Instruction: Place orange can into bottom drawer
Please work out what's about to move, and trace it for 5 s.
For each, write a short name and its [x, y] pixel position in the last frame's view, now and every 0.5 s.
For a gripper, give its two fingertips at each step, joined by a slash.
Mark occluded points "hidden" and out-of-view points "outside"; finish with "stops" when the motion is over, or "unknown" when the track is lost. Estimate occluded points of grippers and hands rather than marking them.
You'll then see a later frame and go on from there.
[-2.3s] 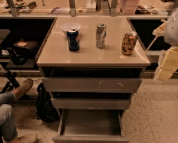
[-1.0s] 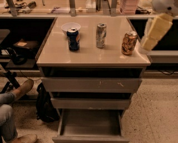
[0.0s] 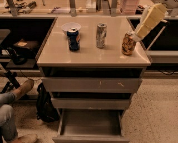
orange can: [129, 43] [129, 43] [129, 43] [128, 42] [129, 42] [129, 42] [128, 42] [128, 42] [125, 42] [123, 42] [122, 42]
robot gripper: [135, 39]/[141, 0] [132, 45]/[139, 12] [125, 48]/[131, 26] [122, 44]/[129, 26] [123, 37]/[132, 20] [126, 29]/[137, 11] [129, 37]/[140, 20] [128, 48]/[139, 32] [119, 50]/[130, 35] [113, 52]/[124, 37] [110, 53]/[122, 36]

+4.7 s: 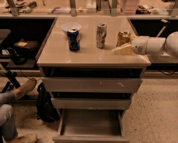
orange can: [123, 42] [122, 42] [122, 42] [119, 42] [118, 42] [119, 44] [123, 49] [144, 64] [165, 79] [149, 87] [133, 95]
robot gripper: [113, 52]/[124, 37] [110, 53]/[122, 36] [108, 53]/[122, 34] [110, 49]/[118, 38] [111, 47]/[117, 39] [112, 50]/[118, 41] [116, 56]/[122, 46] [135, 72]/[142, 61] [155, 88]/[162, 77] [140, 94]/[148, 84] [125, 100]/[134, 91]

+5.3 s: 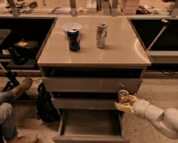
orange can: [123, 100] [123, 100] [127, 108] [129, 118] [121, 116] [122, 117] [122, 122] [119, 124] [117, 124] [103, 124] [98, 123]
robot gripper: [115, 104]/[124, 96] [115, 104]/[124, 97] [119, 112]/[128, 105] [122, 122]/[131, 115] [114, 119]/[122, 114] [115, 120]/[123, 114] [115, 125]/[123, 120] [113, 127]/[120, 121] [112, 128]/[118, 121] [99, 128]/[103, 121] [94, 128]/[98, 121]

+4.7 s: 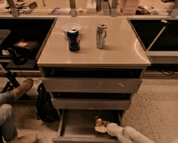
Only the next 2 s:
robot gripper: [95, 128]/[98, 121] [94, 127]/[98, 121] [94, 127]/[98, 120] [93, 127]/[100, 119] [91, 129]/[104, 117]

